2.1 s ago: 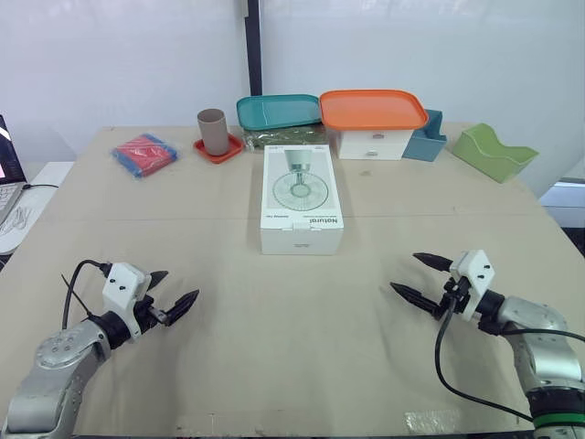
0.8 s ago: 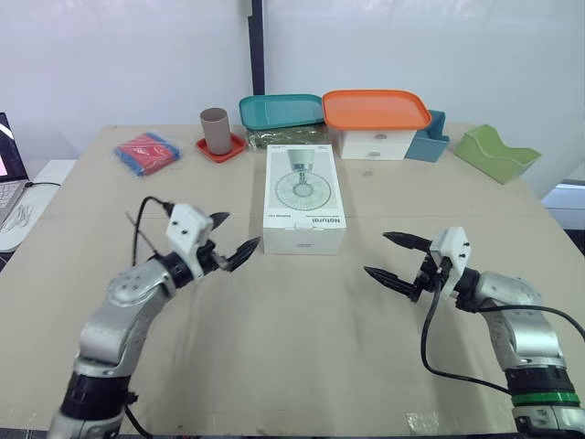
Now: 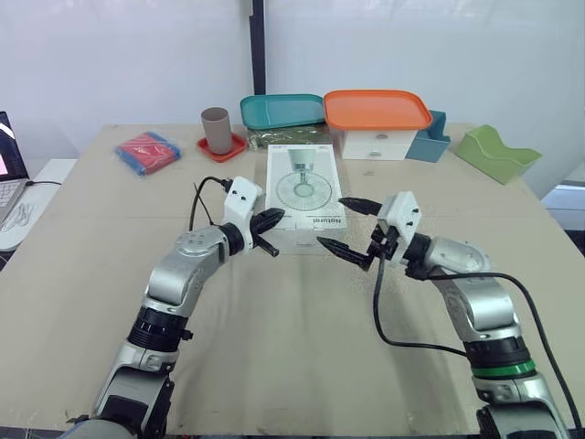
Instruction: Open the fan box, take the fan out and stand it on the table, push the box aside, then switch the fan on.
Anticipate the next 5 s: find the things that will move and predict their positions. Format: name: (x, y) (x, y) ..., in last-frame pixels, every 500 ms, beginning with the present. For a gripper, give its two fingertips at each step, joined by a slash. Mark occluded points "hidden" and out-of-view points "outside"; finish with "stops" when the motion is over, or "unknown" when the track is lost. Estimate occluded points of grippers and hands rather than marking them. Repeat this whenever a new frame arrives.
right gripper: (338, 200)/(316, 238) (317, 196)/(299, 235) (316, 194)/(298, 232) (318, 191)/(300, 230) (320, 189)/(301, 228) (321, 190)/(303, 228) (319, 190)/(302, 229) (329, 177)/(308, 216) (340, 174)/(318, 214) (323, 244)/(317, 286) (337, 263)/(329, 300)

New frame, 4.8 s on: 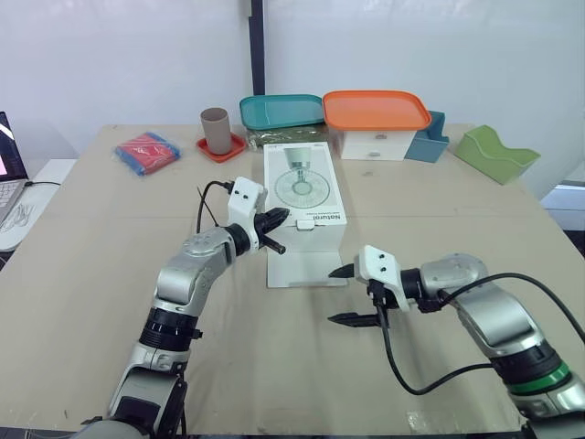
left gripper: (287, 209)/(290, 211) (287, 209)/(290, 211) (288, 209)/(291, 211) (281, 201)/(284, 203) (274, 193)/(277, 195) (269, 186)/(271, 187) (264, 178)/(267, 180) (262, 175)/(265, 177) (270, 185)/(273, 187) (278, 196)/(281, 198) (280, 200)/(283, 202)
right gripper: (328, 275)/(327, 318) (347, 250)/(332, 278) (340, 248)/(322, 273) (335, 247)/(325, 262) (331, 247)/(328, 252) (327, 232)/(326, 235) (324, 214)/(323, 217) (320, 202)/(319, 205) (314, 212)/(312, 216) (307, 223)/(305, 226) (316, 236)/(315, 240)

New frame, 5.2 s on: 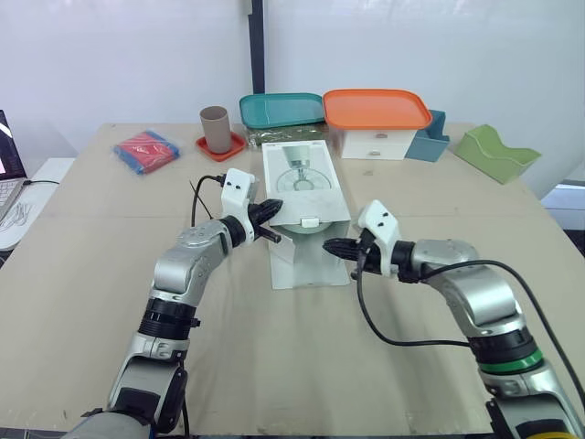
left gripper: (280, 200)/(282, 202) (279, 200)/(282, 202) (279, 200)/(282, 202) (279, 200)/(282, 202) (281, 200)/(283, 202) (282, 201)/(284, 202) (284, 201)/(286, 203) (285, 201)/(288, 203) (286, 204)/(289, 206) (288, 218)/(290, 219) (289, 231)/(292, 233)
right gripper: (324, 242)/(323, 246) (338, 234)/(336, 237) (351, 226)/(349, 229) (346, 223)/(344, 227) (341, 223)/(339, 227) (345, 217)/(343, 220) (349, 198)/(347, 202) (327, 181)/(326, 184) (321, 201)/(319, 204) stops

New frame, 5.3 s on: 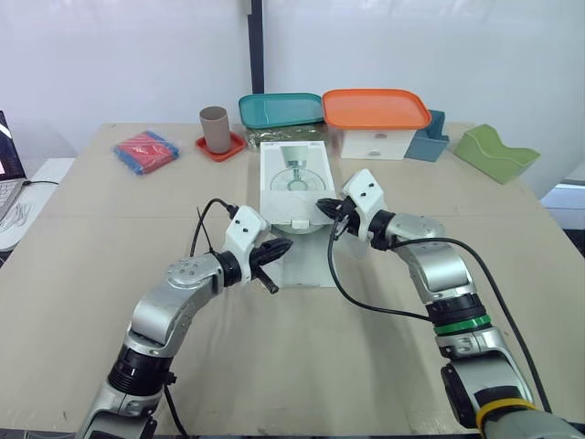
left gripper: (290, 240)/(292, 241) (293, 230)/(296, 232) (280, 238)/(282, 241) (245, 219)/(249, 221) (248, 217)/(252, 219) (252, 215)/(255, 216) (252, 217)/(255, 219) (253, 217)/(256, 219) (254, 219)/(257, 221) (254, 233)/(257, 235) (264, 232)/(266, 235)

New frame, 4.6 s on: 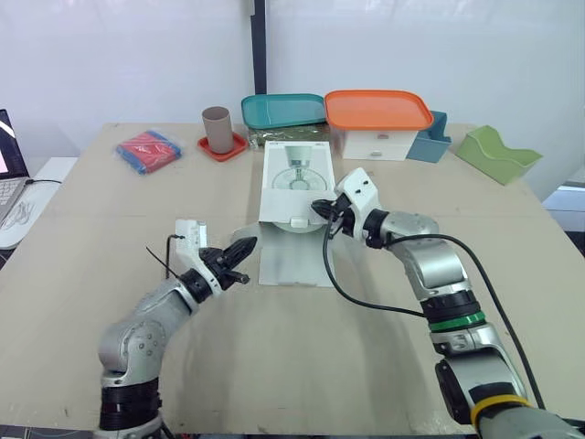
mint green desk fan: (298, 199) (298, 199) (298, 199) (298, 199) (298, 200) (299, 200) (300, 201) (299, 206) (297, 211) (294, 221) (294, 227)
left gripper: (254, 237)/(257, 239) (267, 230)/(269, 234) (303, 237)/(304, 241) (301, 226)/(300, 234) (301, 223)/(299, 233) (301, 225)/(299, 234) (302, 226)/(300, 235) (300, 234)/(298, 242) (297, 242)/(295, 250) (292, 257)/(289, 264) (289, 266)/(285, 273)

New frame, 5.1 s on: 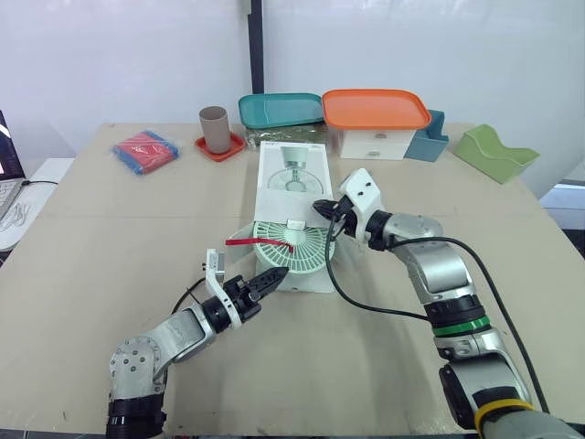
mint green desk fan: (294, 228) (292, 234) (291, 230) (291, 227) (292, 227) (292, 227) (295, 228) (286, 253) (286, 265) (283, 270) (279, 273)
left gripper: (289, 268)/(284, 275) (289, 272)/(284, 279) (274, 249)/(269, 264) (267, 246)/(261, 267) (262, 244)/(255, 266) (272, 237)/(265, 259) (279, 243)/(271, 262) (264, 272)/(257, 289) (264, 282)/(256, 302) (239, 284)/(241, 305) (198, 283)/(217, 305)

